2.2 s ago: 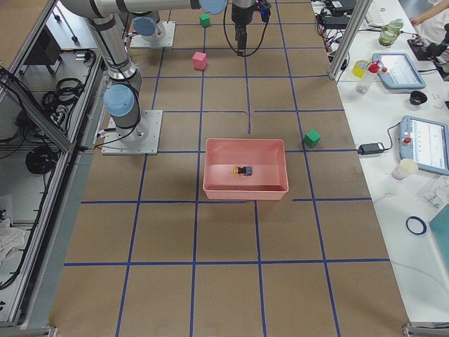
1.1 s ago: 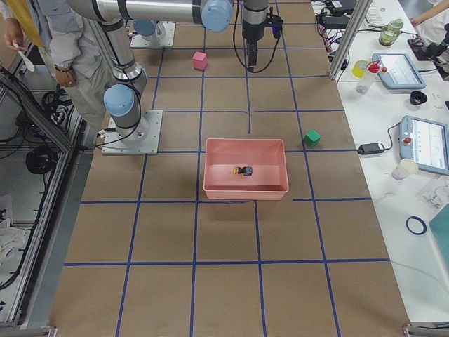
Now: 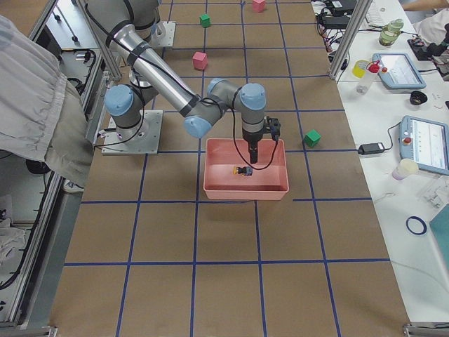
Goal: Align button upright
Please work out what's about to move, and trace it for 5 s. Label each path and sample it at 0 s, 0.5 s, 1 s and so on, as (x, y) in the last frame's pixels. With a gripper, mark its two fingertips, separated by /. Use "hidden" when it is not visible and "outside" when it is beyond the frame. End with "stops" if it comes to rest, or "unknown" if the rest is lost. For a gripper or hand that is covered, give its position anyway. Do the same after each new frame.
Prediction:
yellow-capped black push button: (243, 171) (243, 171) (243, 171) (243, 171) (243, 171) (248, 159) (254, 144) (257, 104) (255, 79) (248, 69) (247, 69)
robot's right gripper: (252, 144)/(253, 161) (249, 157)/(250, 174) (247, 161)/(249, 178) (245, 162)/(248, 179) (245, 164)/(247, 178) (248, 168)/(249, 175) (257, 140)/(259, 148) (266, 97)/(268, 103) (258, 69)/(260, 75) (251, 63)/(253, 68) (250, 67)/(252, 72)

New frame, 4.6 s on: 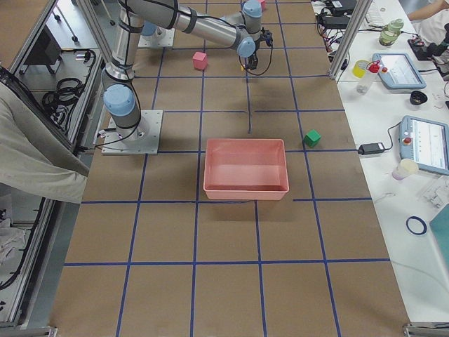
robot's left gripper: outside outside outside outside outside (244, 15)/(245, 25) (243, 39)/(244, 48) (244, 53)/(244, 62) (244, 62)/(245, 71) (244, 66)/(245, 74) (243, 72)/(244, 75)
robot's right gripper: (251, 64)/(253, 69) (250, 68)/(251, 73) (249, 68)/(251, 74) (254, 57)/(259, 69) (256, 60)/(262, 74) (249, 38)/(254, 53) (244, 32)/(249, 46) (242, 36)/(247, 51) stops

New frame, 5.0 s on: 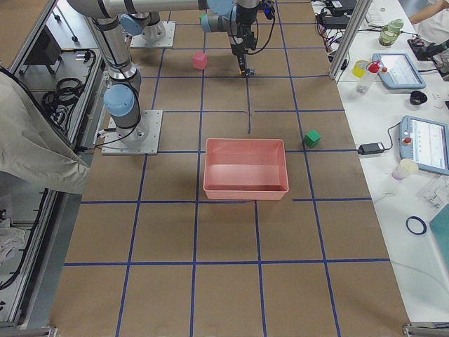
robot's left gripper: (243, 71)/(244, 75) (243, 70)/(245, 73) (243, 68)/(247, 70) (241, 68)/(246, 69) (241, 69)/(247, 69) (241, 71)/(246, 72) (239, 71)/(248, 72) (238, 66)/(253, 68) (247, 54)/(263, 55) (256, 30)/(267, 34) outside

